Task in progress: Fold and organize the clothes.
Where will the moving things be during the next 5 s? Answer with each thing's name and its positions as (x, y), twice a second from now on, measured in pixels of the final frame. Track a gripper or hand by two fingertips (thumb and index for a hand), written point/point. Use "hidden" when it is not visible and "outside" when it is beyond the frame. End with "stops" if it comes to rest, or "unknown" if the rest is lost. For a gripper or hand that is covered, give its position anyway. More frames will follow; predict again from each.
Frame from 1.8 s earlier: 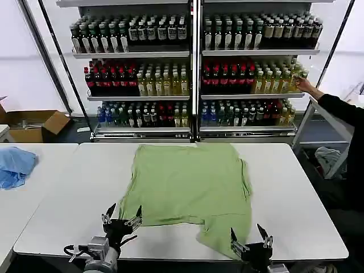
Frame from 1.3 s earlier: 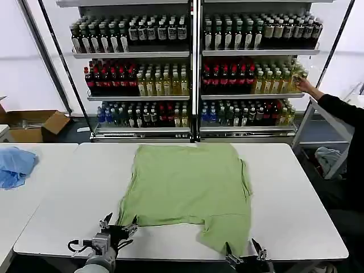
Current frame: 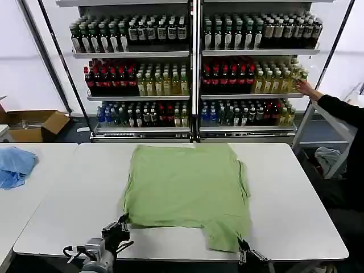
green polo shirt: (189, 190) (190, 187) (190, 181) (190, 178) (190, 177) (189, 177) (189, 177) (189, 179) (189, 190) (190, 201) (190, 205)
yellow drink bottle: (301, 82) (301, 82) (301, 82) (301, 82) (301, 82) (301, 82) (302, 82) (317, 86) (344, 99) (358, 110) (360, 113)
human hand: (296, 86)/(297, 80) (296, 88)/(294, 81) (296, 88)/(293, 82) (296, 87)/(294, 81) (296, 86)/(295, 80) (296, 85)/(296, 79) (302, 87)/(302, 81) (322, 92)/(321, 86) outside outside outside
robot's left gripper: (128, 211)/(128, 211) (123, 200)/(124, 200) (128, 190)/(128, 190) (134, 183)/(134, 183) (123, 185)/(142, 185) (118, 190)/(135, 190) (128, 193)/(128, 193) (129, 196)/(129, 196) (126, 208)/(127, 208) (111, 217)/(133, 219) (111, 200)/(132, 201)
robot's right gripper: (242, 232)/(242, 232) (251, 215)/(251, 215) (250, 193)/(250, 193) (246, 183)/(246, 183) (233, 188)/(252, 185) (238, 200)/(255, 198) (242, 202)/(242, 202) (241, 205)/(241, 205) (244, 222)/(244, 222) (247, 228)/(270, 225) (250, 196)/(273, 194)

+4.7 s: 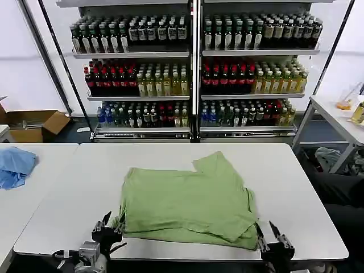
green polo shirt: (190, 205) (190, 205) (190, 205) (190, 205) (190, 205) (189, 205) (188, 205) (187, 203) (187, 206) (187, 211) (187, 216)
robot's left gripper: (108, 211)/(130, 213) (116, 191)/(137, 191) (130, 170)/(149, 171) (131, 163)/(147, 165) (136, 166)/(137, 166) (136, 170)/(136, 170) (134, 169)/(135, 169) (131, 163)/(132, 163) (128, 167)/(128, 167) (125, 182)/(126, 182) (125, 192)/(125, 192)
robot's right gripper: (252, 217)/(275, 214) (245, 184)/(266, 183) (233, 163)/(251, 163) (222, 154)/(238, 154) (222, 155)/(222, 155) (218, 160)/(218, 160) (218, 158)/(218, 158) (225, 151)/(225, 151) (232, 159)/(232, 159) (236, 179)/(236, 179) (240, 195)/(240, 195)

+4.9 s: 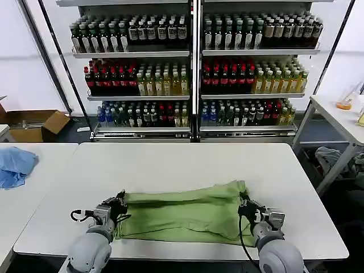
green polo shirt: (187, 216) (187, 216) (187, 216) (187, 217) (186, 217) (170, 213) (156, 208) (164, 208) (173, 209) (176, 210) (176, 210)
robot's left gripper: (125, 191)/(126, 191) (114, 192)/(134, 196) (110, 195)/(131, 197) (124, 206)/(125, 206) (126, 212)/(126, 212) (110, 203)/(110, 203) (89, 179)/(90, 179) (132, 179)/(133, 179) (167, 188)/(181, 185) (186, 193)/(203, 190) (156, 188)/(175, 187)
robot's right gripper: (240, 193)/(240, 193) (230, 200)/(250, 200) (236, 200)/(257, 200) (238, 202)/(259, 202) (239, 202)/(261, 201) (242, 200)/(263, 199) (241, 198)/(262, 197) (240, 198)/(262, 197) (241, 198)/(263, 197) (242, 197)/(263, 196) (239, 195)/(261, 195)

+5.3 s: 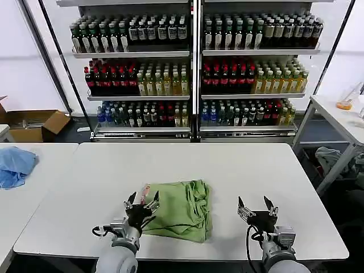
green polo shirt: (176, 210) (176, 210) (178, 210) (171, 208) (136, 196) (121, 187) (151, 185) (181, 190) (192, 195) (197, 197) (197, 197)
robot's left gripper: (139, 191)/(158, 190) (141, 198)/(157, 196) (153, 201)/(154, 200) (144, 190)/(144, 189) (109, 168)/(109, 168) (113, 163)/(114, 163) (173, 173)/(173, 173) (205, 173)/(223, 171) (208, 176)/(225, 173) (157, 168)/(176, 167) (125, 177)/(147, 177)
robot's right gripper: (239, 195)/(261, 194) (241, 194)/(262, 193) (240, 193)/(262, 193) (240, 193)/(262, 193) (240, 191)/(261, 191) (237, 193)/(259, 192) (242, 191)/(264, 190) (246, 187)/(269, 187) (246, 187)/(268, 186) (239, 182)/(260, 182) (232, 186)/(251, 186)

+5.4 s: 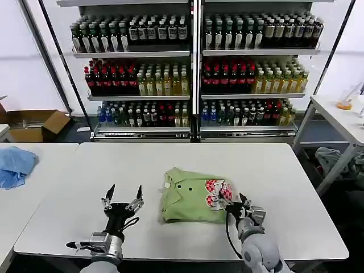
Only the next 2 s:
green polo shirt: (197, 197) (202, 194) (207, 192) stops
robot's right gripper: (226, 190)/(230, 191) (224, 183)/(224, 183) (226, 176)/(243, 176) (238, 178)/(258, 176) unknown

